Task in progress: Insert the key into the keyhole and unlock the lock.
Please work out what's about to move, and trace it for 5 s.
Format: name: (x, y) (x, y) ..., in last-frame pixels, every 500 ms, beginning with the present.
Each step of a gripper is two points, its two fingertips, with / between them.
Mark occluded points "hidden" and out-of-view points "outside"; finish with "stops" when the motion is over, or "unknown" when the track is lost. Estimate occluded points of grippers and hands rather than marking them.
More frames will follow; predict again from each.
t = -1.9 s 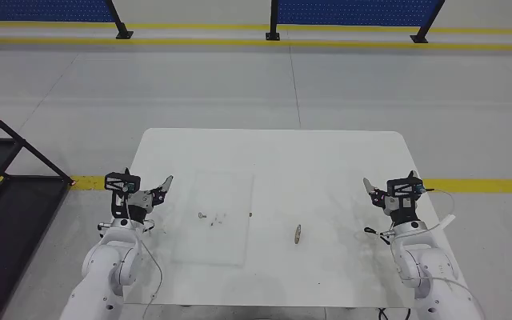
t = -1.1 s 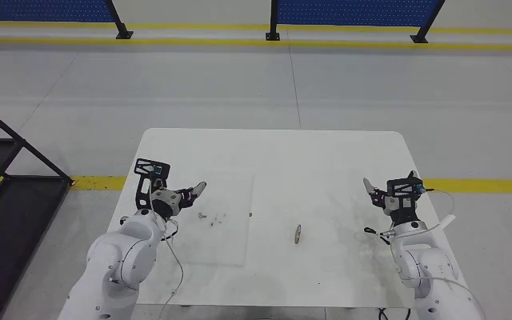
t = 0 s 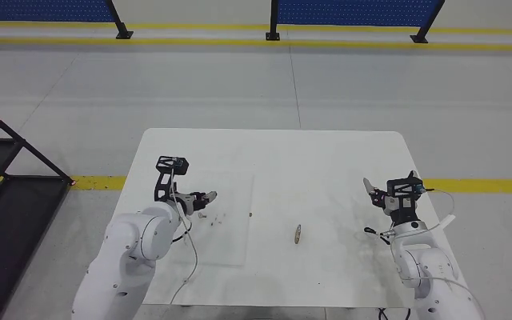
small silver key: (202, 215) (202, 215) (202, 215) (202, 215) (202, 215) (206, 210) (210, 204) (212, 199) (206, 195) (201, 191) (197, 187)
robot's left gripper: (174, 190)/(219, 195) (175, 196)/(219, 201) (184, 199)/(214, 202) (191, 203)/(211, 205) (196, 208)/(211, 210) (203, 210)/(204, 210) (207, 203)/(207, 203) (212, 192)/(213, 192) (201, 183)/(201, 182) (197, 183)/(196, 183) (194, 181)/(194, 181)

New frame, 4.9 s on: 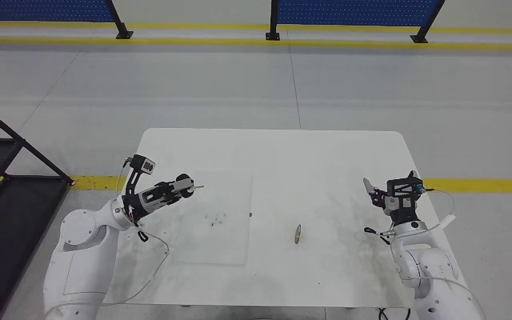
robot's right gripper: (361, 180)/(412, 174) (361, 180)/(412, 174) (327, 186)/(373, 170) (309, 203)/(354, 185) (306, 213)/(348, 194) (305, 213)/(346, 195) (289, 226)/(333, 204) (284, 236)/(326, 214) (282, 243)/(322, 218) (278, 247)/(316, 222) (275, 247)/(312, 223)

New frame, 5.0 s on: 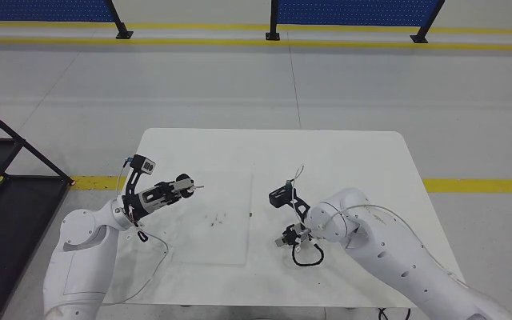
small silver key: (197, 187) (197, 187) (197, 187) (197, 187) (197, 187) (197, 187) (197, 187) (219, 197) (241, 202) stops
brass padlock: hidden hidden hidden hidden (278, 217) (278, 208) (276, 204) (275, 203) (274, 203) (271, 202) (268, 202)
robot's left gripper: (194, 181)/(194, 181) (194, 181)/(194, 181) (194, 181)/(194, 181) (194, 181)/(194, 181) (194, 181)/(194, 181) (194, 181)/(194, 181) (194, 181)/(194, 181) (217, 192)/(217, 192) (243, 194)/(243, 194) stops
robot's right gripper: (275, 247)/(312, 223) (284, 242)/(302, 232) (290, 235)/(291, 235) (275, 214)/(275, 214) (271, 214)/(271, 214) (271, 210)/(271, 211) (272, 197)/(272, 197) (270, 198)/(270, 198) (270, 198)/(270, 198) (265, 198)/(265, 199) (263, 197)/(263, 197)

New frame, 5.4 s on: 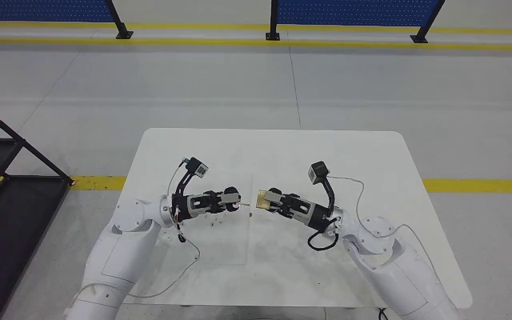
small silver key: (242, 204) (246, 203) (247, 202) (248, 201) (249, 200) (250, 200) (250, 199) (248, 197) (241, 195) (232, 196) (230, 200)
robot's left gripper: (241, 197)/(241, 197) (244, 196)/(244, 196) (246, 194)/(246, 194) (247, 193)/(247, 193) (248, 193)/(248, 193) (248, 192)/(248, 192) (249, 191)/(249, 191) (249, 190)/(249, 190) (234, 187)/(234, 187) (232, 187)/(232, 187) (227, 197)/(227, 198)

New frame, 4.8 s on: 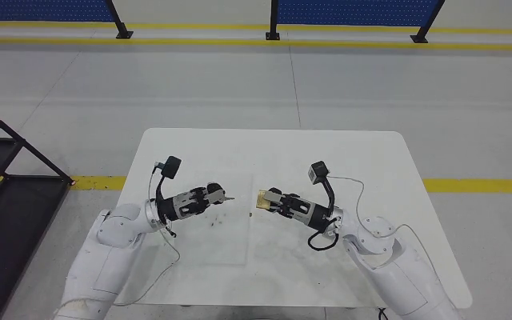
small silver key: (227, 198) (234, 202) (233, 204) (231, 202) (228, 206) (227, 206) (230, 203) (237, 207) (234, 204) (237, 202) (242, 205)
robot's left gripper: (226, 192)/(226, 192) (234, 198)/(234, 199) (234, 205)/(234, 205) (235, 200)/(235, 200) (227, 215)/(228, 215) (227, 211)/(227, 211) (228, 209)/(228, 209) (236, 213)/(236, 213) (232, 211)/(232, 211) (236, 210)/(236, 210) (240, 213)/(240, 213)

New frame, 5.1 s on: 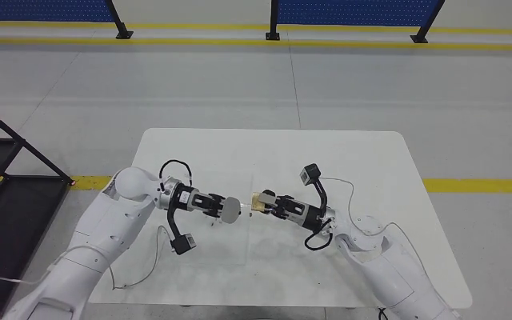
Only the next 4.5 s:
small silver key: (243, 206) (244, 206) (244, 205) (244, 203) (245, 202) (246, 201) (247, 200) (249, 200) (251, 200) (254, 201)
robot's left gripper: (241, 214)/(241, 214) (242, 214)/(242, 214) (242, 213)/(242, 213) (243, 211)/(243, 211) (244, 210)/(244, 210) (245, 209)/(245, 209) (246, 209)/(246, 209) (247, 209)/(247, 209) (250, 209)/(250, 209) (252, 209)/(252, 209)

